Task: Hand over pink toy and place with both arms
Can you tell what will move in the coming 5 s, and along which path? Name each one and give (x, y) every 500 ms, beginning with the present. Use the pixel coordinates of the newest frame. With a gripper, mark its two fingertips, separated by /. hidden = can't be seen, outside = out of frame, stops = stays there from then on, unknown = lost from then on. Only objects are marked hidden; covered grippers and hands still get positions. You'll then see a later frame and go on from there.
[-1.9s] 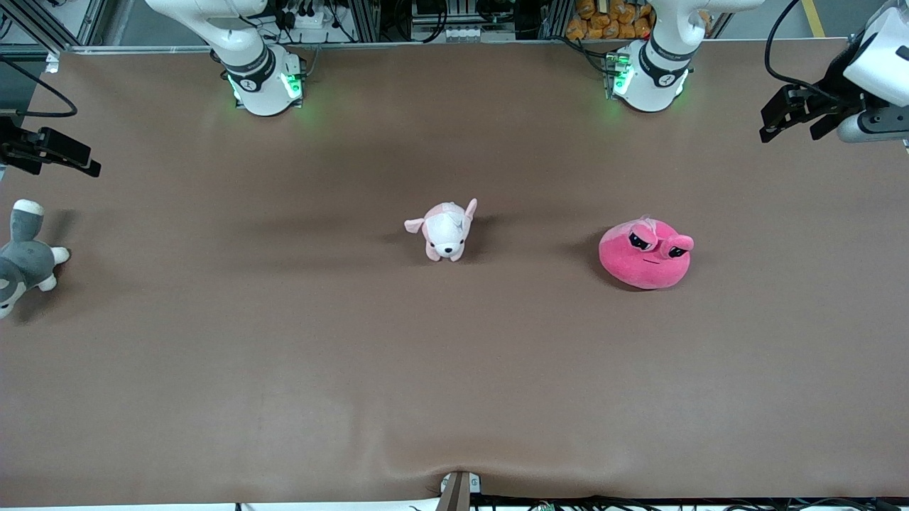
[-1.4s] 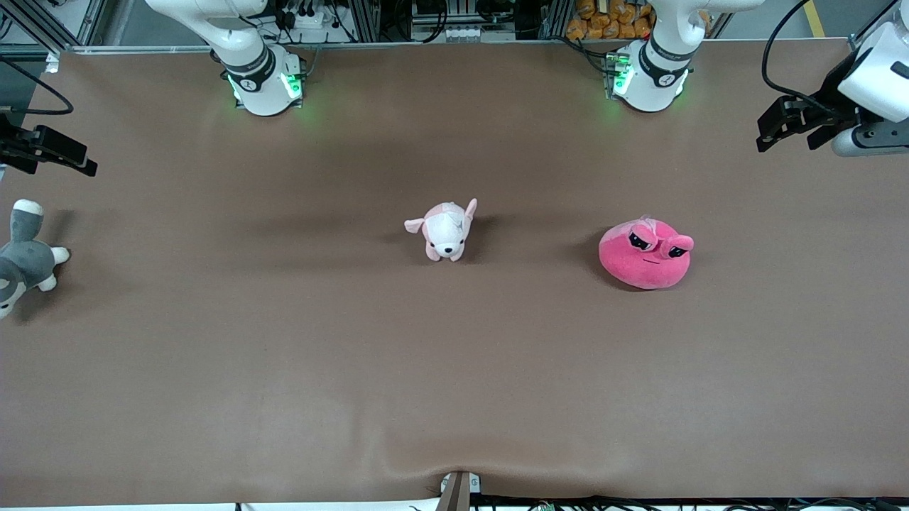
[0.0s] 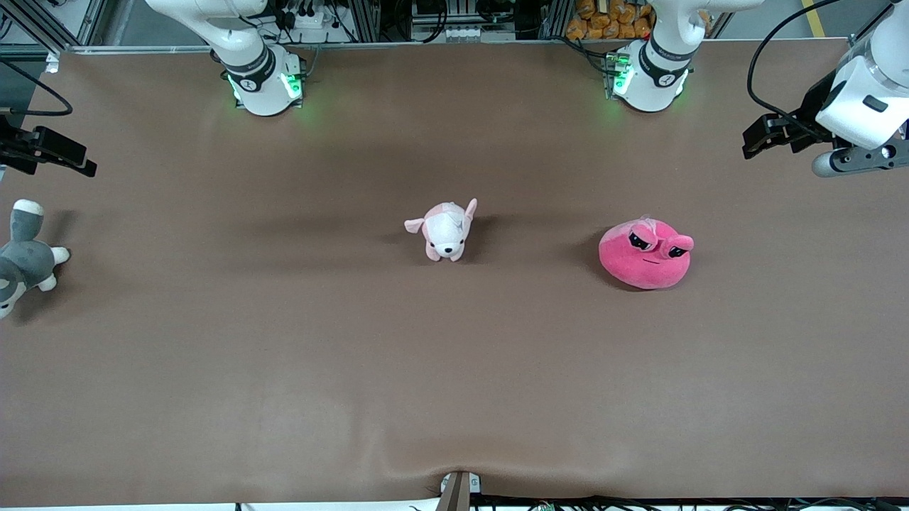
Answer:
robot's left gripper: (750, 157)/(794, 150) (743, 171)/(786, 164) (751, 184)/(792, 173) (745, 198)/(781, 182) (736, 206)/(765, 185) (728, 223)/(747, 195) (711, 236)/(724, 205) (695, 246)/(703, 215) (685, 252)/(690, 221) (683, 249)/(685, 233) (681, 245)/(682, 241)

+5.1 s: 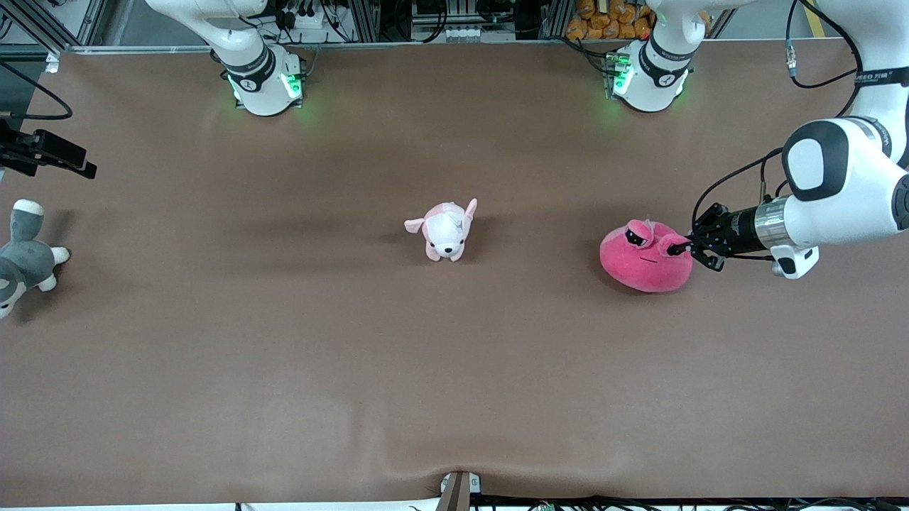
pink round plush toy: (645, 257) (630, 253) (588, 245) (536, 230) (475, 225) (435, 218) (413, 209) (397, 204) (384, 200) (375, 199) (366, 198)
robot's left gripper: (681, 244)/(681, 240) (669, 229)/(669, 225) (620, 216)/(620, 211) (560, 199)/(560, 194) (502, 201)/(501, 195) (444, 182)/(443, 177) (411, 157)/(410, 152) (396, 166)/(396, 161) (391, 162)/(391, 157) stops
robot's right gripper: (39, 169)/(94, 171) (40, 169)/(94, 172) (40, 170)/(95, 172) (40, 170)/(95, 172) (61, 176)/(115, 176) (155, 181)/(208, 169) (224, 185)/(263, 151) (297, 162)/(328, 114) (322, 169)/(354, 123) (337, 172)/(362, 136) (344, 164)/(350, 156)

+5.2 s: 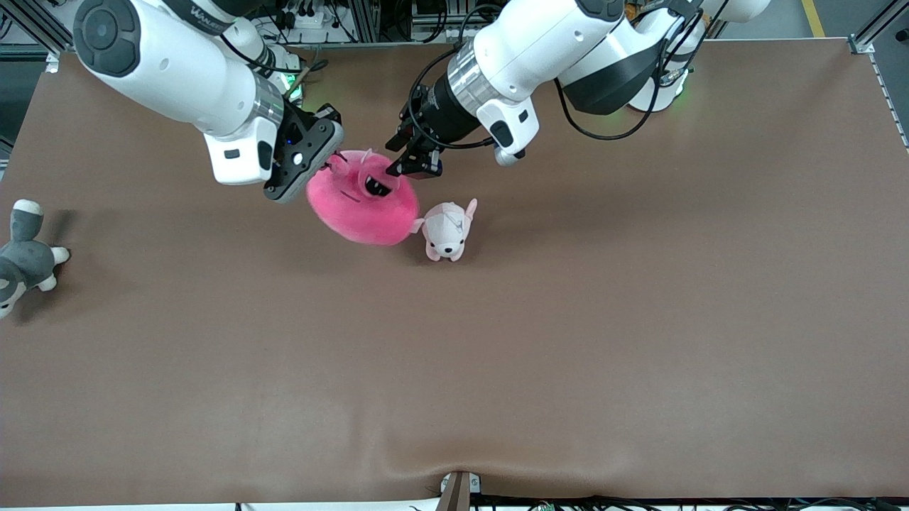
pink round plush toy: (362, 197) (298, 223) (202, 255) (170, 272) (173, 275) (175, 275) (173, 277) stops
robot's left gripper: (392, 170)/(391, 149) (445, 204)/(438, 164) (528, 212)/(534, 176) (632, 219)/(655, 188) (712, 206)/(751, 187) (761, 192)/(808, 183) (777, 183)/(826, 175) (797, 159)/(848, 151) (804, 146)/(855, 139) (799, 147)/(850, 140) (788, 148)/(837, 142)
robot's right gripper: (339, 164)/(343, 159) (280, 186)/(285, 182) (167, 227)/(173, 224) (129, 256)/(133, 252) (137, 259)/(138, 254) (142, 264)/(145, 251) (122, 283)/(133, 243) (104, 273)/(128, 232) (73, 253)/(113, 218) (50, 214)/(104, 192) (46, 168)/(101, 163)

